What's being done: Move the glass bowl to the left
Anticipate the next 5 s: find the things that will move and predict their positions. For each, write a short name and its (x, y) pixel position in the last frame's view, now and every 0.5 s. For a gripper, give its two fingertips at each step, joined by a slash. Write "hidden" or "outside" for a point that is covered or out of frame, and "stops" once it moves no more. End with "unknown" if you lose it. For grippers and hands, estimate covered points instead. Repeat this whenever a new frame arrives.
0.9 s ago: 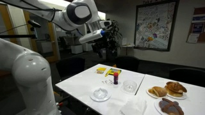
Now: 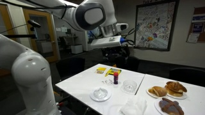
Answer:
gripper: (126, 62)/(112, 62) (129, 63)/(114, 63) (129, 63)/(114, 63) (128, 62)/(114, 63) (127, 66)/(113, 65) (132, 72)/(118, 69) (137, 72)/(123, 70) (134, 69)/(121, 69) (133, 69)/(121, 68) (134, 70)/(123, 71) (132, 73)/(122, 75)

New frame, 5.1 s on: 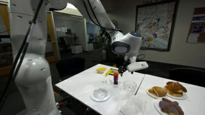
clear glass bowl: (130, 86) (130, 86) (130, 86) (130, 87) (130, 88) (131, 87) (128, 82) (129, 73) (125, 65) (111, 65) (102, 71)
gripper: (132, 74)/(122, 76) (132, 76)/(123, 79) (127, 81)/(119, 83) (129, 86)/(122, 89) (127, 89)/(124, 91) (127, 89)/(127, 89) (125, 85)/(125, 85) (126, 76)/(125, 76) (122, 69)/(122, 69) (109, 67)/(109, 67) (99, 73)/(99, 73)

